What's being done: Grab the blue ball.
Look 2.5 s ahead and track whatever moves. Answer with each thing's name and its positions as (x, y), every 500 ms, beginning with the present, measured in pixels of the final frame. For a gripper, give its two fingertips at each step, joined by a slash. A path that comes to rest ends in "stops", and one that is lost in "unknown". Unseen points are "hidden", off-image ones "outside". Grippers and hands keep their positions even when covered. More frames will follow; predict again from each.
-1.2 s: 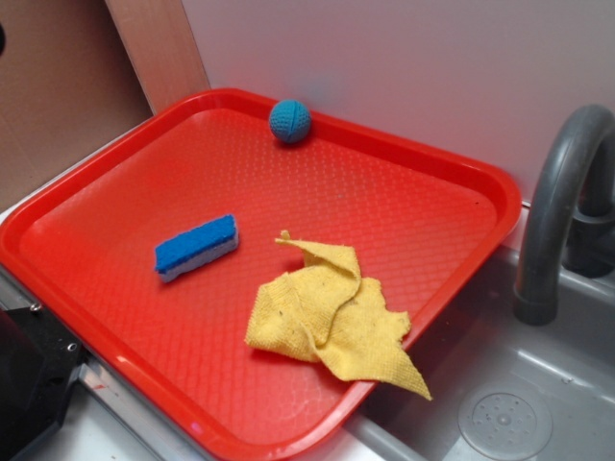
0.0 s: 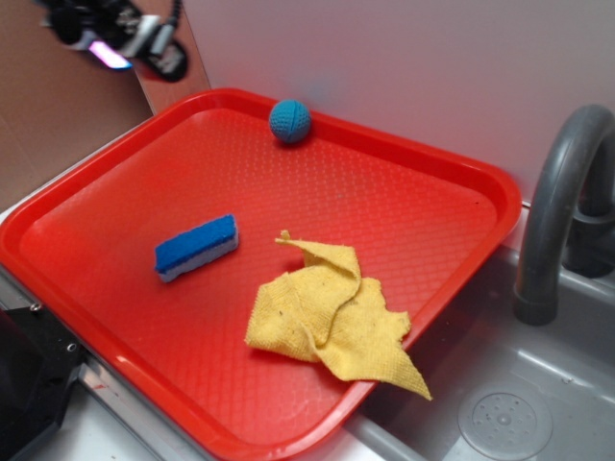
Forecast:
blue crocheted ball: (289, 121) (289, 121) (289, 121) (273, 103) (245, 72) (217, 42)
robot gripper: (176, 71)/(149, 70) (265, 95)/(236, 91) (309, 124)/(277, 115) (301, 108)/(262, 98) (274, 71)/(228, 64) (246, 34)/(195, 30)

